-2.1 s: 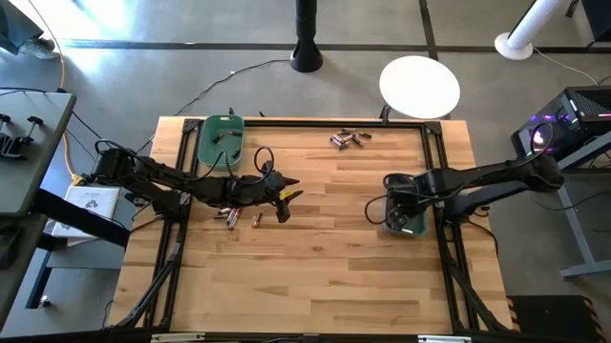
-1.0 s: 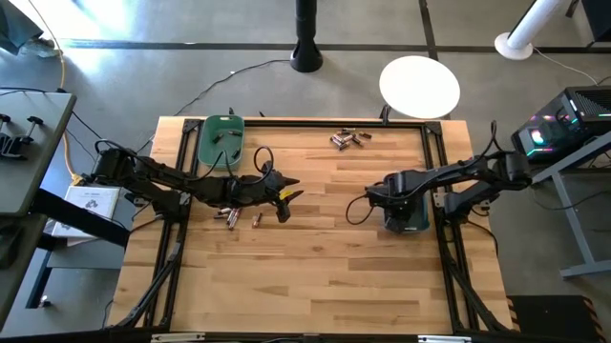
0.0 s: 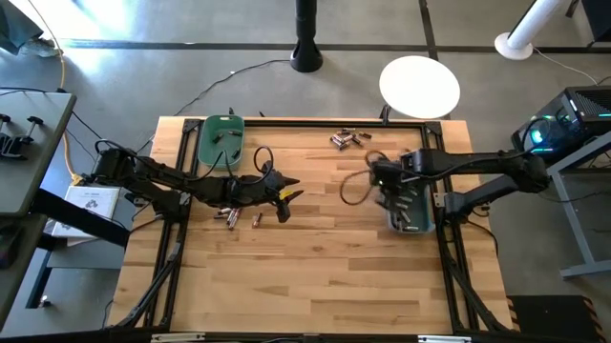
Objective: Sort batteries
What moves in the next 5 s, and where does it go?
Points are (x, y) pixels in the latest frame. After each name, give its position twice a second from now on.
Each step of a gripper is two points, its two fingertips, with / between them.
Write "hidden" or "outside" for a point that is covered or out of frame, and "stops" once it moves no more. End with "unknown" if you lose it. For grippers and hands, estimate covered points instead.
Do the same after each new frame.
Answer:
black and copper battery: (344, 146) (344, 146) (344, 146) (344, 147) (345, 148) (348, 152) (350, 155) (354, 159) (357, 163) (360, 166) (363, 169)
robot's left gripper: (300, 182)/(304, 191) (301, 183)/(304, 192) (300, 185)/(303, 194) (300, 186)/(303, 195) (300, 186)/(303, 195) (300, 186)/(304, 195) (300, 186)/(304, 195) (301, 186)/(304, 195) (300, 189)/(304, 198) (297, 195)/(300, 204) (295, 194)/(298, 203)
robot's right gripper: (384, 185)/(389, 177) (331, 153)/(336, 146) (330, 140)/(336, 134) (332, 149)/(337, 143) (325, 156)/(329, 150) (307, 149)/(315, 141) (304, 154)/(313, 145) (310, 157)/(315, 151) (318, 168)/(318, 168) (308, 166)/(309, 165) (307, 159)/(308, 156)

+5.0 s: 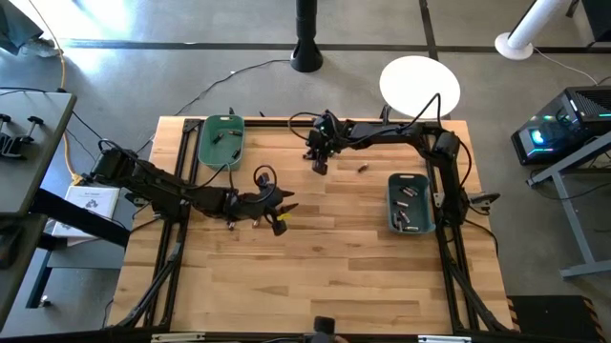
robot's left gripper: (295, 194)/(298, 203) (295, 193)/(298, 202) (295, 193)/(299, 202) (295, 193)/(298, 202) (295, 196)/(298, 206) (299, 193)/(302, 202) (299, 194)/(302, 204) (299, 194)/(302, 204) (299, 192)/(302, 202) (304, 156)/(308, 163) (320, 145)/(321, 154)
robot's right gripper: (307, 159)/(308, 156) (310, 159)/(311, 149) (313, 156)/(313, 152) (326, 163)/(327, 162) (362, 177)/(362, 176) (406, 211)/(407, 210) (404, 213)/(406, 212) (401, 209)/(407, 205) (405, 189)/(412, 184) (362, 175)/(368, 169) (361, 197)/(366, 190)

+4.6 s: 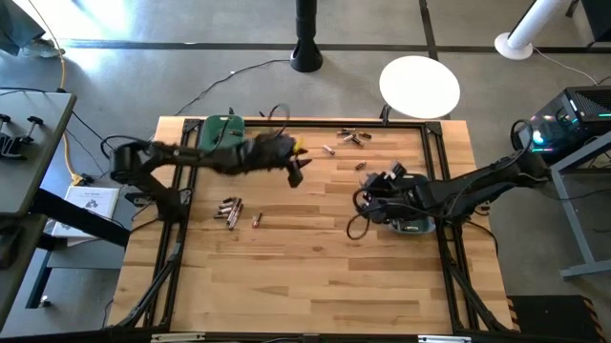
robot's left gripper: (308, 152)/(311, 160) (323, 145)/(323, 154) (327, 144)/(327, 152) (319, 151)/(318, 158) (310, 146)/(312, 153) (299, 163)/(302, 170) (296, 172)/(299, 180) (297, 177)/(300, 184) (294, 184)/(297, 192) stops
robot's right gripper: (361, 182)/(366, 176) (361, 198)/(366, 192) (357, 206)/(362, 199) (355, 193)/(361, 188) (335, 166)/(339, 160) (328, 154)/(335, 147) (326, 154)/(335, 145) (333, 154)/(335, 150) (337, 172)/(337, 171) (396, 211)/(397, 210) (416, 229)/(416, 228)

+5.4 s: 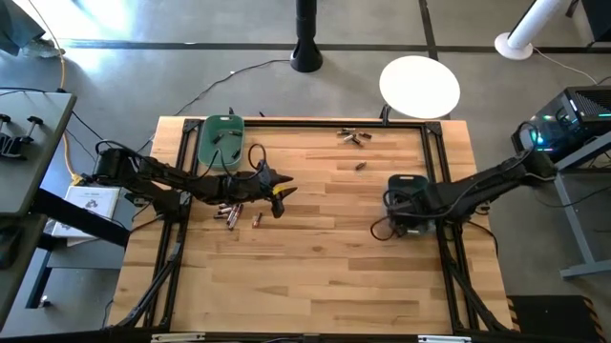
black and copper battery: (361, 166) (361, 166) (361, 166) (361, 166) hidden hidden hidden hidden (271, 202) stops
robot's left gripper: (294, 180)/(298, 188) (295, 179)/(298, 188) (295, 179)/(298, 188) (297, 176)/(301, 184) (296, 177)/(300, 185) (296, 177)/(300, 186) (292, 173)/(296, 181) (267, 172)/(273, 180) (279, 194)/(281, 205) (280, 196)/(283, 208) (278, 200)/(279, 205)
robot's right gripper: (409, 219)/(410, 218) (406, 213)/(408, 212) (409, 207)/(417, 202) (372, 183)/(378, 176) (356, 171)/(358, 163) (361, 172)/(360, 164) (319, 194)/(318, 193) (278, 201)/(277, 201) (271, 203)/(271, 202) stops

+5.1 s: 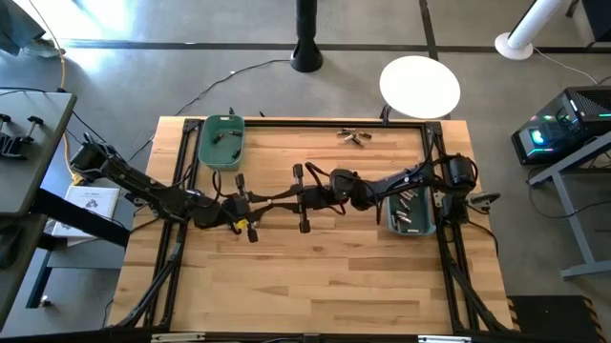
black and copper battery: (270, 202) (270, 193) hidden hidden hidden hidden hidden (229, 140) stops
robot's left gripper: (278, 200)/(278, 203) (270, 190)/(271, 193) (238, 153)/(240, 154) (218, 146)/(220, 147) (224, 147)/(226, 148) (226, 148)/(228, 149) (223, 141)/(229, 145) (229, 117)/(237, 122) (268, 130)/(273, 139) (287, 171)/(289, 181) (285, 169)/(288, 179)
robot's right gripper: (269, 201)/(269, 199) (272, 183)/(273, 171) (298, 189)/(300, 178) (314, 193)/(317, 182) (314, 193)/(316, 182) (313, 196)/(315, 185) (331, 194)/(334, 184) (357, 183)/(360, 174) (338, 157)/(341, 148) (346, 144)/(346, 136) (348, 147)/(348, 144)

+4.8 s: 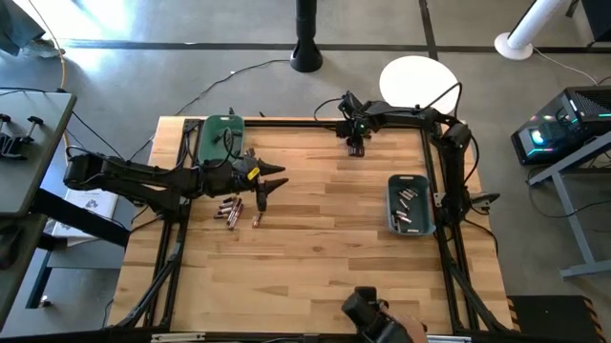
black and copper battery: hidden hidden hidden hidden (359, 193) (359, 200) (359, 205) hidden hidden hidden (318, 191)
robot's left gripper: (285, 169)/(288, 178) (287, 171)/(290, 180) (287, 179)/(290, 189) (287, 178)/(291, 188) (288, 179)/(291, 190) (288, 179)/(291, 190) (288, 179)/(291, 190) (288, 181)/(291, 191) (288, 181)/(291, 191) (287, 176)/(291, 185) (288, 173)/(291, 184)
robot's right gripper: (349, 145)/(350, 139) (328, 164)/(328, 163) (330, 195)/(330, 193) (397, 205)/(398, 204) (404, 211)/(406, 210) (406, 211)/(410, 208) (398, 194)/(404, 189) (355, 214)/(357, 206) (357, 211)/(358, 200) (348, 210)/(348, 208) (310, 196)/(310, 194)

